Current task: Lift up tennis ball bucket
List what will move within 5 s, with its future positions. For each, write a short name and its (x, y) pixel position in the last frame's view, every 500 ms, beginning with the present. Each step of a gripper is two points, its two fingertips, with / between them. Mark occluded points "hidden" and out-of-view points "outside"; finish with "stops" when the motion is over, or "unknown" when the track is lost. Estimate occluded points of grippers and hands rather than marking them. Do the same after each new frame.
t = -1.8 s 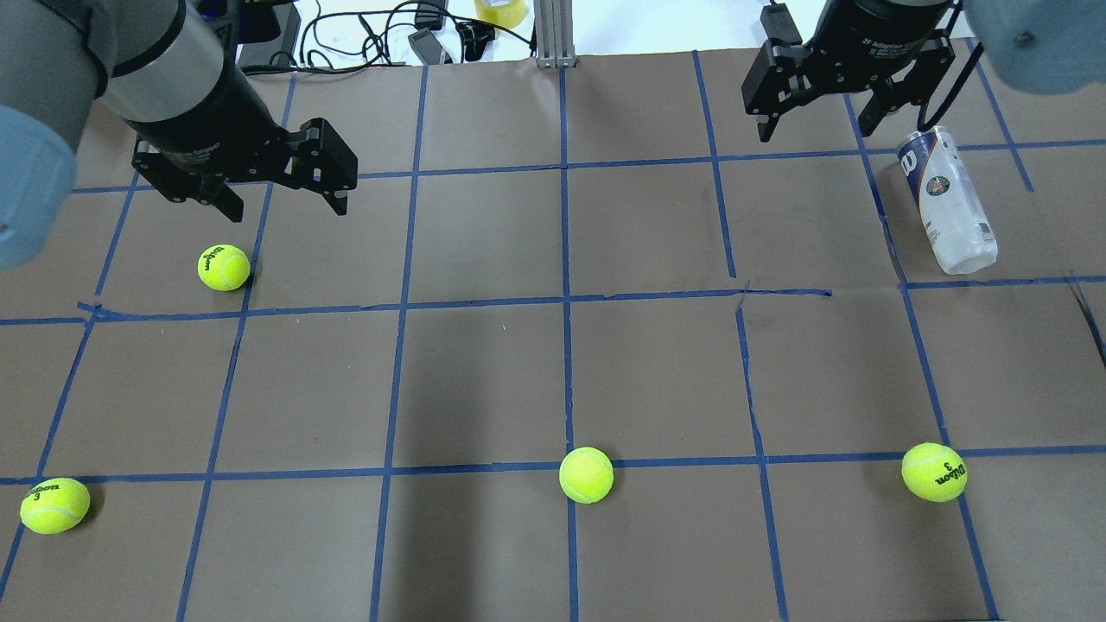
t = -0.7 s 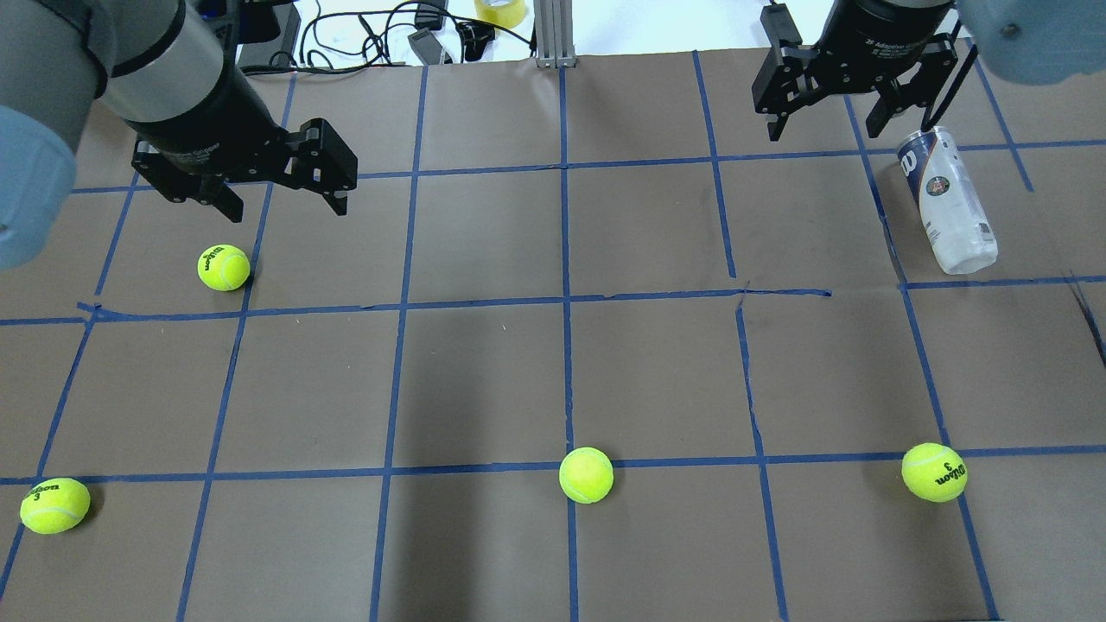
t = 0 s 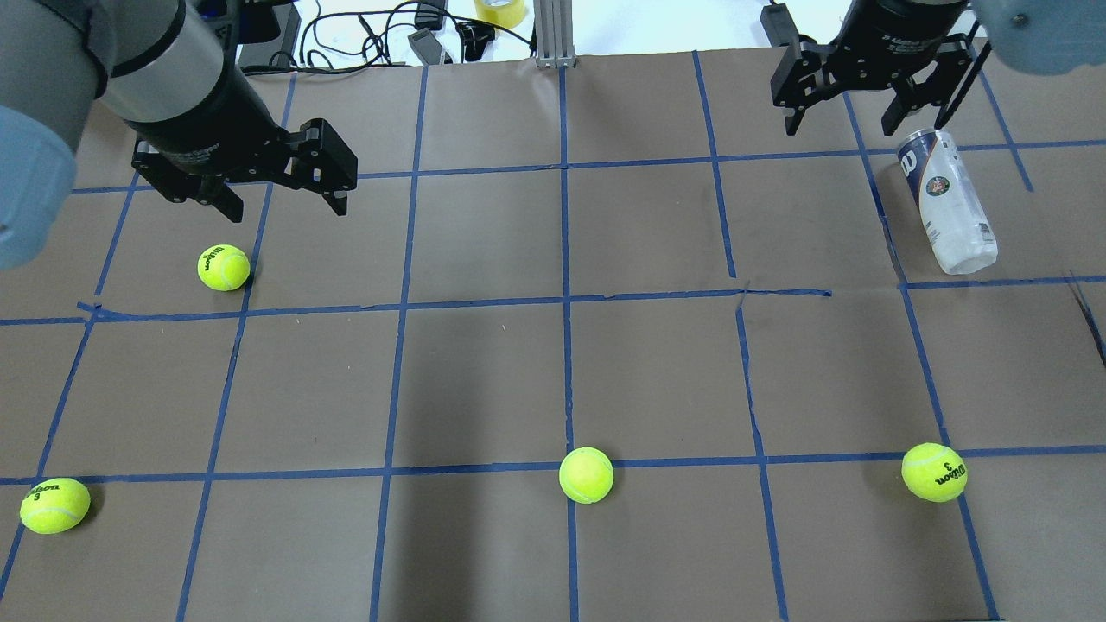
robot's right gripper: (794, 128)/(882, 129) (860, 84)/(945, 94) (861, 74)/(937, 96) (875, 98)/(946, 118) (888, 80)/(965, 92) (893, 89)/(971, 96) (911, 114)/(981, 112) (911, 144)/(973, 137) (902, 165)/(961, 157) (901, 163)/(958, 153) (899, 168)/(949, 161)

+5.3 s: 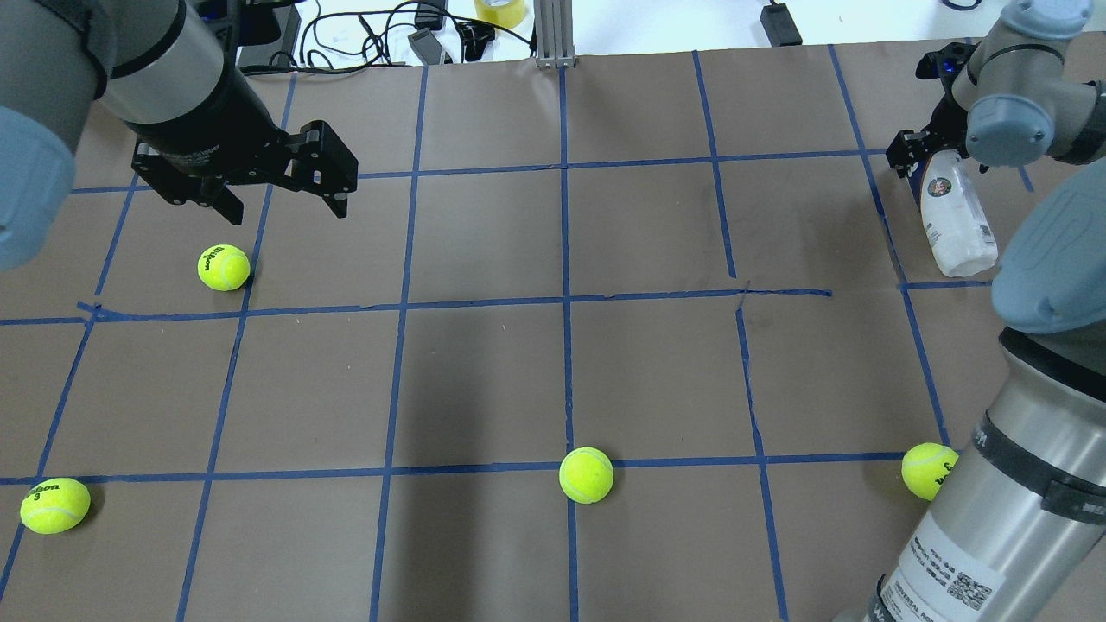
white tennis ball can: (950, 204) (939, 182) (881, 161) (794, 151) (727, 150) (627, 168) (563, 196) (547, 208) (540, 217) stops
robot's left gripper: (245, 217)/(340, 209) (246, 217)/(340, 209) (246, 217)/(340, 209) (246, 217)/(340, 209) (246, 217)/(340, 209) (246, 217)/(340, 209) (246, 217)/(340, 209) (246, 218)/(341, 211) (246, 222)/(340, 214) (250, 226)/(343, 218) (288, 240)/(373, 229)
robot's right gripper: (902, 170)/(945, 164) (890, 147)/(931, 139) (825, 127)/(865, 114) (722, 129)/(753, 105) (654, 145)/(672, 111) (562, 188)/(564, 150) (502, 225)/(496, 187) (489, 238)/(485, 191) (499, 225)/(500, 170) (545, 200)/(553, 146) (661, 139)/(680, 83)

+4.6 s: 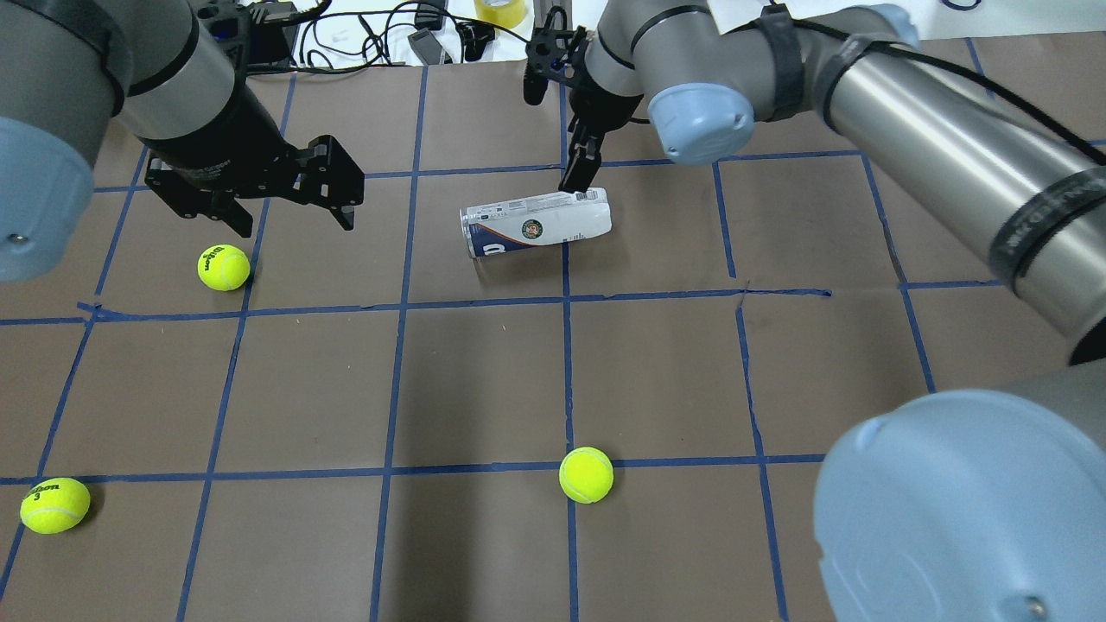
robot's left gripper: (255, 230)/(347, 221) (298, 238)/(381, 228) (350, 215)/(418, 203) (402, 208)/(456, 184) (434, 223)/(478, 192) (466, 233)/(500, 202) (468, 233)/(501, 204) (469, 231)/(498, 201) (472, 235)/(500, 206) (478, 231)/(498, 209) (488, 215)/(492, 209)
robot's right gripper: (568, 187)/(578, 133) (695, 131)/(717, 76) (748, 110)/(784, 61) (770, 94)/(812, 45) (771, 86)/(824, 48) (768, 89)/(821, 53) (773, 85)/(830, 51) (793, 80)/(867, 61) (756, 86)/(841, 81) (747, 91)/(837, 87) (747, 94)/(837, 89)

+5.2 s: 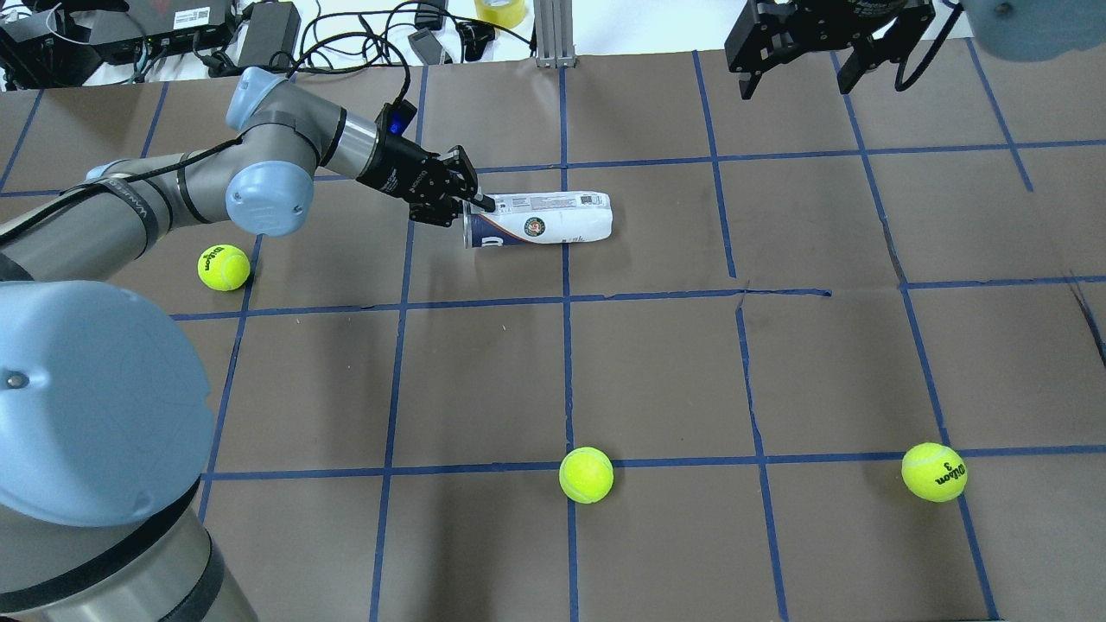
white tennis ball can: (537, 219) (520, 207) (503, 195) (485, 182) (474, 185) (464, 188) (458, 192) (458, 196) (462, 195) stops
robot's left gripper: (490, 210)/(493, 208) (512, 183)/(512, 183) (513, 155)/(513, 155) (486, 147)/(486, 147) (475, 152)/(475, 152) (478, 168)/(478, 168) (479, 167)/(479, 167) (478, 167)/(478, 167) (477, 168)/(478, 168) (449, 142)/(502, 138) (409, 102)/(492, 98)
robot's right gripper: (747, 92)/(837, 87) (743, 88)/(832, 84) (743, 89)/(832, 84) (744, 89)/(834, 84) (752, 92)/(842, 85) (755, 89)/(847, 82) (767, 90)/(860, 81) stops

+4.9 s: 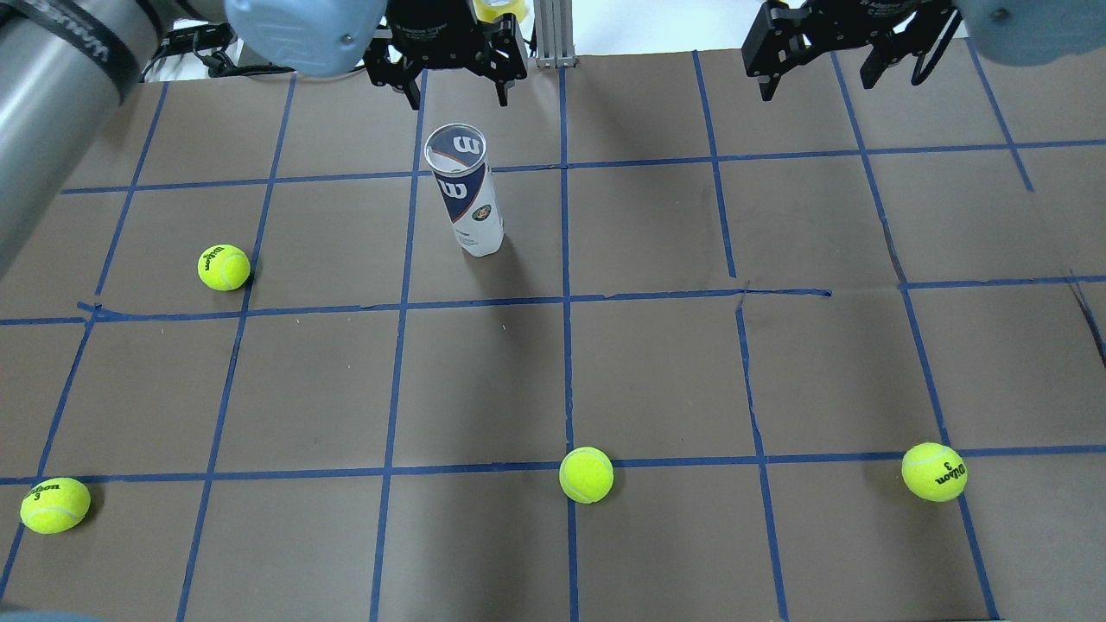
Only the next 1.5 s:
robot's left gripper: (419, 106)/(498, 101) (371, 158)/(460, 157) (296, 167)/(388, 166) (257, 167)/(351, 164)

